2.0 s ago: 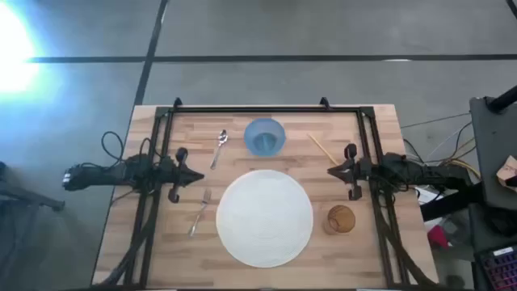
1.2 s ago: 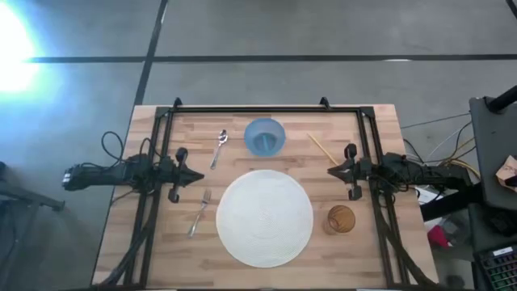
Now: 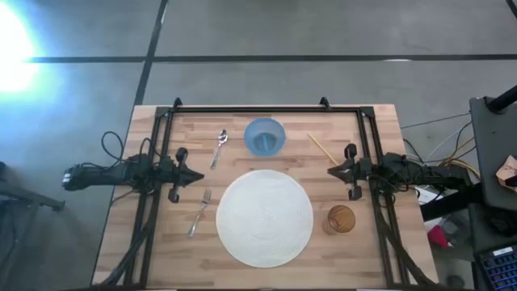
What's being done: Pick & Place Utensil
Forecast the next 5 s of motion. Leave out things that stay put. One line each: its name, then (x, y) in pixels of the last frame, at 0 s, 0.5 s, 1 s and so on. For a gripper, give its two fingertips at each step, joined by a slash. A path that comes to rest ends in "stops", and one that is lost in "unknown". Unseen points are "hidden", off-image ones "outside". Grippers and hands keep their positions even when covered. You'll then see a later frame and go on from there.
robot's right gripper: (327, 171)/(327, 170) (327, 171)/(327, 170) (328, 171)/(328, 169) (333, 153)/(333, 151) (345, 127)/(350, 121) (339, 112)/(347, 104) (325, 116)/(332, 110) (321, 142)/(326, 136) (322, 151)/(328, 145) (322, 156)/(328, 151) (323, 155)/(328, 150)

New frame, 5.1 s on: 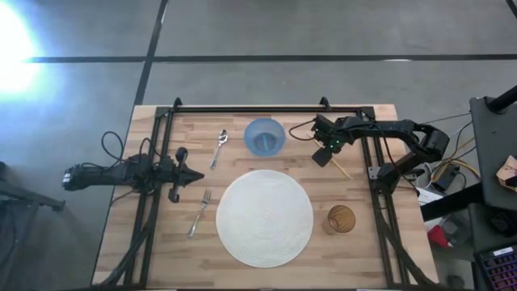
yellow straw: (330, 156) (329, 156) (328, 156) (328, 155) (329, 154) (330, 153) (331, 140) (333, 127) (334, 115) (342, 135) (345, 164)
robot's right gripper: (323, 156)/(328, 151) (326, 160)/(331, 155) (327, 159)/(330, 156) (328, 158)/(329, 157) (329, 157)/(329, 157) (325, 151)/(325, 151) (322, 139)/(322, 139) (329, 123)/(329, 123) (337, 131)/(337, 131) (342, 150)/(342, 150) (343, 179)/(343, 179)

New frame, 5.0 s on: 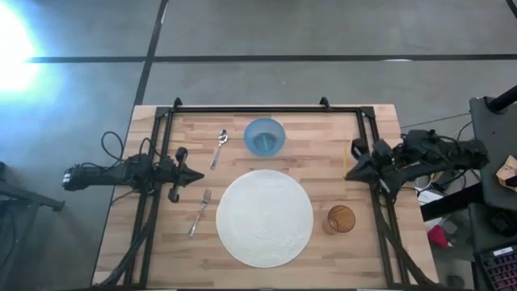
yellow straw: (345, 164) (342, 194) (336, 206) (329, 210) (329, 212) stops
robot's right gripper: (343, 179)/(343, 179) (343, 205)/(343, 205) (332, 211)/(332, 211) (331, 215)/(330, 215) (331, 217)/(331, 217) (331, 217)/(331, 217) (331, 217)/(331, 217) (332, 218)/(332, 218) (332, 218)/(332, 218) (334, 222)/(332, 218) (340, 219)/(336, 214)

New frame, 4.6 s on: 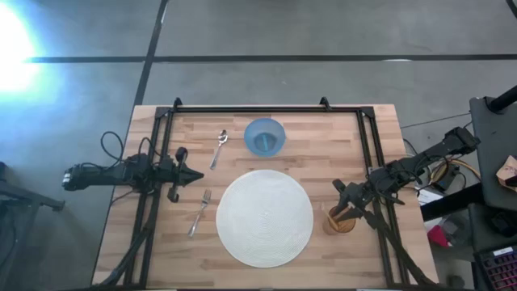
yellow straw: (330, 216) (330, 215) (330, 215) (330, 215) (330, 215) (330, 215) (330, 215) (332, 214) (335, 212) (331, 197) (324, 158)
amber cup: (339, 220) (339, 220) (339, 220) (339, 220) (339, 220) (339, 220) (339, 220) (340, 220) (341, 219) (336, 205) (326, 169)
robot's right gripper: (335, 222)/(331, 218) (341, 215)/(337, 209) (350, 182)/(348, 175) (346, 180)/(346, 172) (343, 197)/(343, 191) (345, 208)/(345, 201) (344, 213)/(344, 204) (344, 211)/(344, 206) (341, 207)/(341, 207) (332, 195)/(332, 195) (326, 155)/(326, 155)

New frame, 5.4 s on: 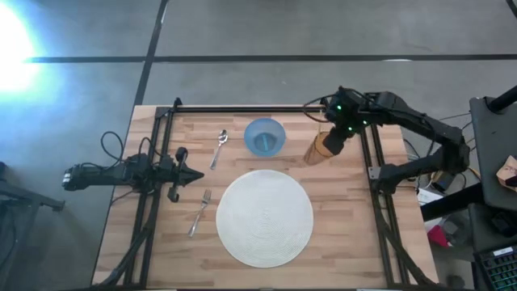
yellow straw: (317, 136) (313, 145) (312, 156) (312, 161) (308, 159) stops
amber cup: (320, 149) (319, 156) (319, 164) (318, 166) stops
robot's left gripper: (204, 176)/(204, 176) (204, 176)/(204, 176) (204, 176)/(204, 176) (204, 176)/(204, 176) (204, 176)/(204, 176) (204, 176)/(204, 176) (204, 176)/(204, 176) (204, 174)/(204, 177) (194, 139)/(197, 148) (200, 110)/(208, 115) (218, 116)/(225, 119)
robot's right gripper: (328, 139)/(328, 139) (321, 145)/(321, 145) (322, 152)/(322, 152) (321, 155)/(321, 155) (316, 155)/(316, 154) (317, 155)/(317, 154) (316, 156)/(318, 152) (321, 149)/(324, 143) (335, 137)/(337, 132) (338, 132)/(339, 128) (334, 133)/(335, 129)

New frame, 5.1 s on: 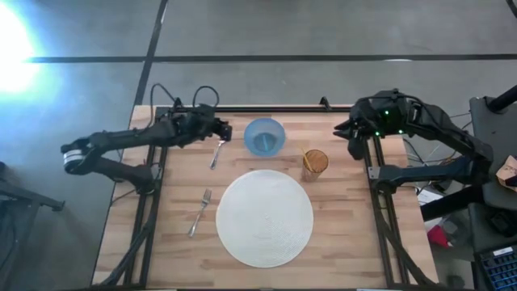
blue bowl: (265, 137) (265, 137) (265, 137) (265, 137) (265, 137) (264, 139) (258, 146) (251, 155) (256, 189) (262, 212) (264, 215)
robot's left gripper: (220, 118)/(228, 121) (234, 115)/(242, 118) (242, 122)/(250, 125) (243, 129)/(250, 132) (245, 130)/(249, 131) (247, 129)/(247, 129) (245, 123)/(245, 123) (240, 137)/(240, 137) (249, 174)/(249, 174) (257, 189)/(257, 189) (260, 194)/(260, 194)

